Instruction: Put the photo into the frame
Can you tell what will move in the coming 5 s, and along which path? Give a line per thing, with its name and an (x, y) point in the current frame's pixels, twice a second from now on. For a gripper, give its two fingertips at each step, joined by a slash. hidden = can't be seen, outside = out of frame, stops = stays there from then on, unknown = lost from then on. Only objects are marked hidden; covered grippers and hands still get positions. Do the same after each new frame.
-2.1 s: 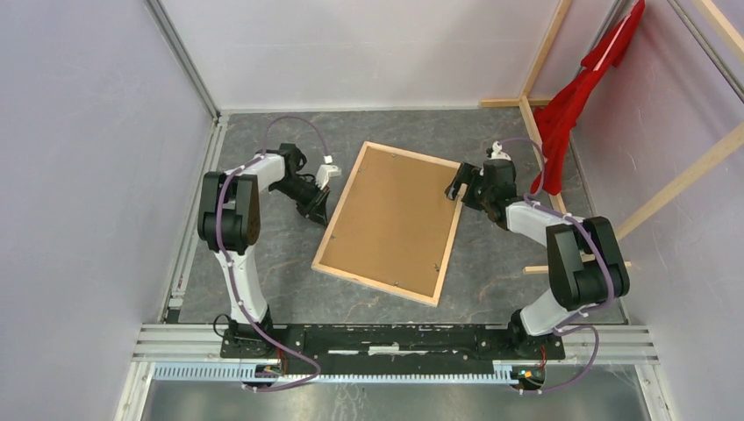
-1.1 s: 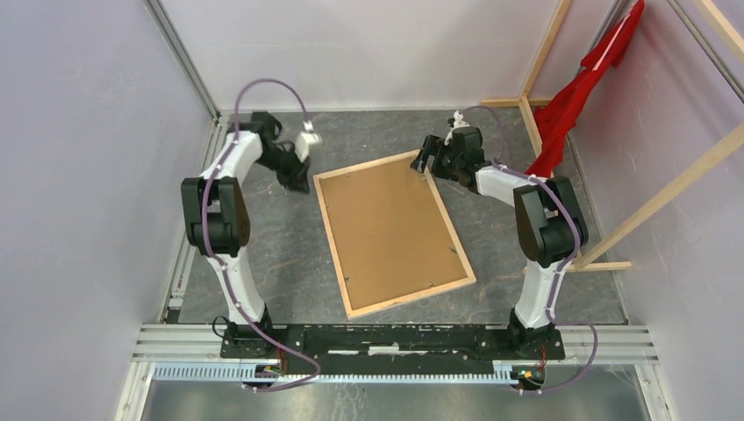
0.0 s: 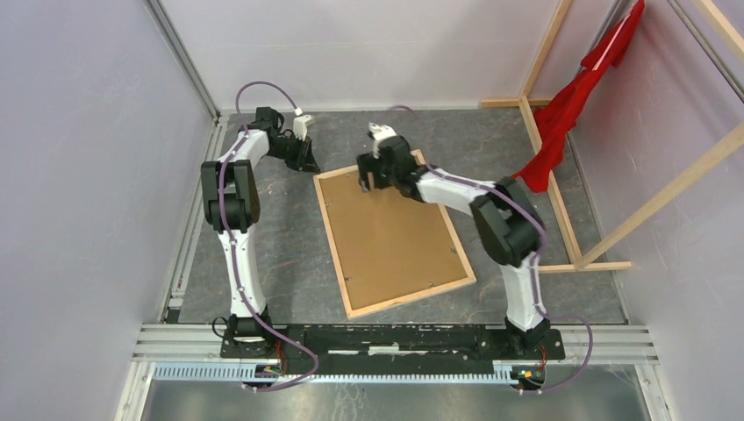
wooden picture frame with photo: (389, 229) (389, 229) (389, 228) (390, 220) (389, 202) (382, 208) stops
robot's left gripper: (318, 171)/(320, 171) (316, 171)/(319, 172) (318, 170)/(320, 172) (316, 177)/(317, 178) (303, 222)/(304, 223) stops
robot's right gripper: (362, 179)/(385, 172) (414, 244)/(434, 240) (427, 305)/(444, 304) (427, 276)/(447, 278) (440, 232)/(463, 233) (417, 199)/(430, 199) (340, 220)/(349, 219) (318, 231)/(324, 230) (312, 230)/(319, 229) stops

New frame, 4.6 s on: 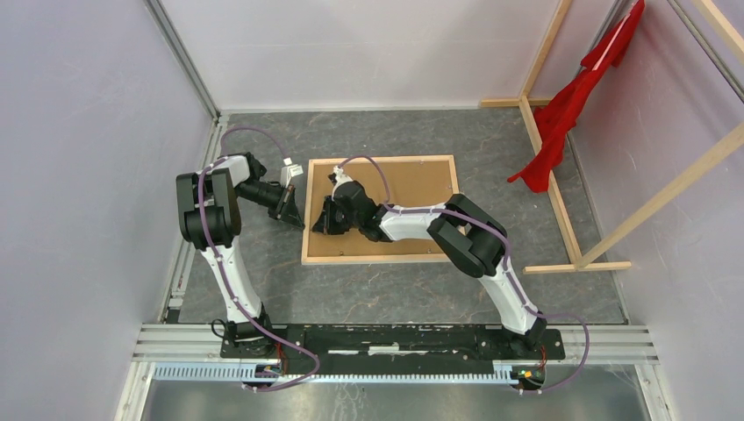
wooden picture frame with photo: (382, 208) (382, 208) (382, 208) (382, 208) (382, 208) (382, 208) (382, 208) (382, 208) (382, 207) (373, 205) (364, 203)
robot's left gripper: (305, 227)/(305, 227) (305, 227)/(305, 227) (305, 227)/(305, 227) (305, 227)/(305, 227) (305, 227)/(305, 227) (298, 220)/(303, 224) (290, 219)/(300, 237) (291, 225)/(300, 244) (289, 229)/(296, 256) (287, 221)/(289, 254) (291, 211)/(287, 241)
robot's right gripper: (314, 229)/(314, 229) (315, 229)/(315, 229) (314, 227)/(314, 227) (315, 226)/(315, 226) (314, 225)/(314, 225) (334, 231)/(349, 210) (382, 278)/(387, 250) (384, 271)/(387, 246) (380, 257)/(380, 257) (357, 245)/(357, 245) (344, 236)/(344, 236)

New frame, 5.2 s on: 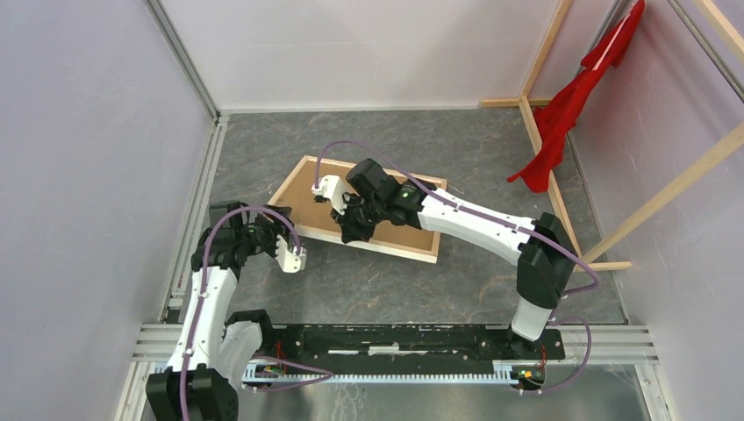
wooden picture frame with photo: (362, 202) (365, 201) (368, 199) (362, 192) (362, 192) (362, 192) (363, 188) (371, 163) (383, 132) (410, 129) (402, 172)
robot's left gripper: (292, 209)/(289, 227) (299, 210)/(297, 217) (302, 202)/(301, 210) (302, 189)/(302, 197) (301, 189)/(301, 198) (301, 190)/(301, 199) (301, 174)/(302, 210) (274, 123)/(294, 159) (260, 101)/(288, 128) (268, 122)/(294, 147) (272, 136)/(297, 158)
robot's right gripper: (344, 236)/(344, 236) (347, 232)/(347, 232) (368, 220)/(383, 184) (369, 220)/(383, 182) (366, 225)/(370, 191) (368, 218)/(370, 187) (367, 201)/(368, 193) (351, 172)/(354, 164) (391, 121)/(397, 117) (428, 112)/(433, 113) (428, 147)/(432, 150)

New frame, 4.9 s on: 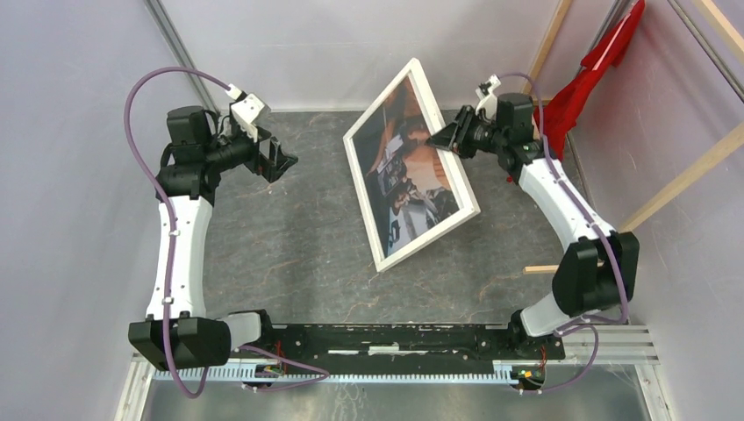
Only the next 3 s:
wooden picture frame with photo: (403, 169) (390, 201) (377, 222) (373, 227) stops
robot's left gripper: (272, 134)/(297, 157) (270, 154)/(295, 170) (269, 190)/(295, 202) (265, 192)/(293, 198) (271, 206)/(298, 209) (268, 200)/(296, 204) (269, 195)/(297, 200)
robot's right gripper: (427, 141)/(432, 144) (429, 190)/(433, 192) (412, 213)/(423, 216) (434, 213)/(463, 214) (517, 228)/(550, 240) (528, 209)/(560, 225) (507, 204)/(542, 209)

